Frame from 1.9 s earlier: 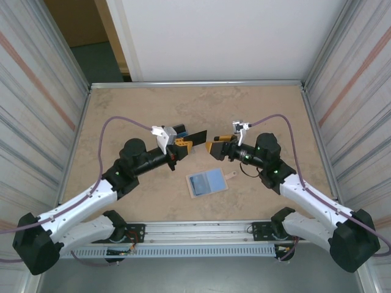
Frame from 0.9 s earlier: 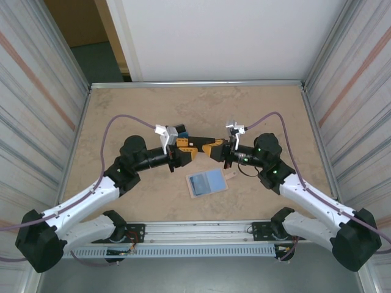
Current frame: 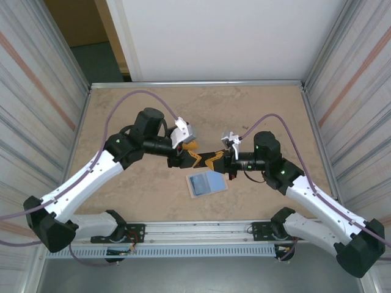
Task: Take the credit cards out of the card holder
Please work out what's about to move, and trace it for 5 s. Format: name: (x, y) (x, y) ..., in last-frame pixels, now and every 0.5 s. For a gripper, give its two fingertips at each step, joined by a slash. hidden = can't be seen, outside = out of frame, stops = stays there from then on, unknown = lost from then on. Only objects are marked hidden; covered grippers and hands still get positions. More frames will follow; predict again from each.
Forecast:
black credit card: (205, 159) (203, 160) (193, 148) (183, 136) (177, 129) stops
robot's left gripper: (198, 149)/(200, 159) (202, 157)/(202, 157) (189, 139)/(189, 139) (178, 127)/(178, 127) (178, 126)/(178, 126) (177, 126)/(177, 126) (177, 126)/(177, 126) (176, 127)/(177, 130) (173, 120)/(176, 125) (165, 123)/(182, 138) (140, 139)/(164, 142)
robot's right gripper: (206, 160)/(206, 160) (205, 160)/(206, 160) (205, 160)/(215, 146) (209, 148)/(225, 138) (210, 147)/(227, 139) (210, 147)/(227, 139) (210, 147)/(227, 139) (210, 147)/(227, 139) (210, 150)/(229, 144) (205, 165)/(220, 160) (198, 180)/(208, 176)

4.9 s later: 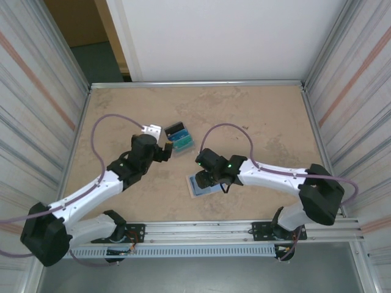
robot's left gripper: (144, 136)/(167, 142) (136, 144)/(159, 144) (135, 145)/(158, 145) (137, 146)/(159, 145) (141, 146)/(164, 147) (144, 144)/(167, 146) (151, 148)/(174, 153) (165, 163)/(185, 171) (168, 171)/(188, 179) stops
robot's right gripper: (200, 179)/(211, 174) (192, 184)/(202, 179) (193, 186)/(202, 181) (196, 183)/(202, 181) (198, 183)/(200, 182) (205, 181)/(210, 179) (215, 176)/(222, 175) (214, 167)/(223, 168) (206, 173)/(213, 174) (205, 180)/(209, 181) (201, 180)/(204, 180)

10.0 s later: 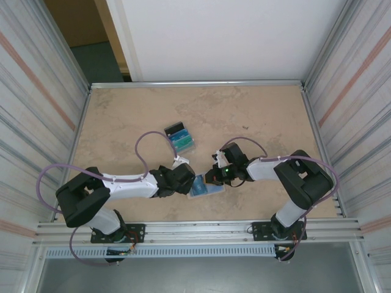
blue credit card: (199, 185) (202, 185) (202, 185) (202, 185) (203, 184) (204, 183) (209, 180) (214, 177) (218, 172) (214, 161) (205, 159)
robot's left gripper: (167, 171)/(187, 180) (167, 170)/(186, 179) (175, 165)/(193, 178) (178, 167)/(195, 180) (178, 166)/(195, 180) (178, 166)/(195, 180) (178, 166)/(195, 180) (176, 166)/(193, 180) (171, 156)/(191, 168) (163, 140)/(181, 151) (188, 146)/(195, 164)
robot's right gripper: (204, 181)/(204, 181) (207, 181)/(207, 181) (207, 181)/(207, 181) (208, 180)/(208, 180) (207, 179)/(208, 179) (203, 177)/(205, 178) (207, 177)/(207, 177) (214, 175)/(214, 175) (220, 167)/(220, 167) (217, 156)/(217, 156) (207, 154)/(207, 154)

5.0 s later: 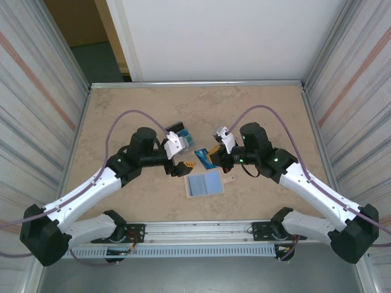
blue credit card: (205, 159) (203, 163) (199, 157) (190, 148) (181, 139) (185, 143) (190, 147) (194, 152) (198, 162) (198, 164) (199, 157)
robot's left gripper: (188, 146)/(195, 164) (201, 161)/(201, 164) (199, 162)/(199, 162) (179, 149)/(179, 149) (177, 143)/(177, 143) (187, 146)/(187, 146) (182, 142)/(191, 151) (175, 132)/(191, 151) (190, 146)/(195, 160) (197, 161)/(197, 162) (195, 156)/(195, 156)
robot's right gripper: (207, 154)/(207, 154) (204, 160)/(204, 160) (206, 157)/(210, 151) (209, 151)/(221, 143) (203, 148)/(213, 142) (193, 145)/(197, 140) (193, 143)/(193, 143) (198, 153)/(198, 153) (199, 162)/(199, 162) (199, 164)/(200, 164) (202, 161)/(206, 153)

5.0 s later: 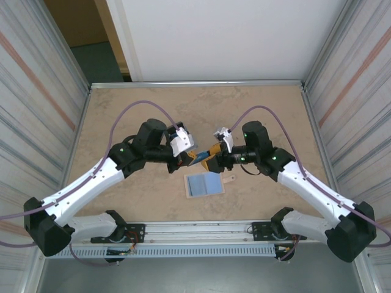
blue credit card: (199, 157) (183, 135) (181, 135) stops
robot's left gripper: (195, 157)/(195, 157) (182, 136)/(182, 136) (178, 135)/(178, 135) (178, 132)/(178, 132) (179, 132)/(179, 133) (177, 127)/(180, 132) (159, 121)/(177, 136) (133, 135)/(156, 138) (121, 147)/(143, 143) stops
robot's right gripper: (202, 161)/(206, 153) (207, 151)/(222, 140) (214, 143)/(233, 136) (216, 143)/(235, 137) (216, 143)/(235, 137) (214, 145)/(232, 140) (206, 162)/(222, 158) (202, 170)/(216, 167) (196, 178)/(204, 175) (192, 184)/(198, 181) (189, 189)/(198, 185)

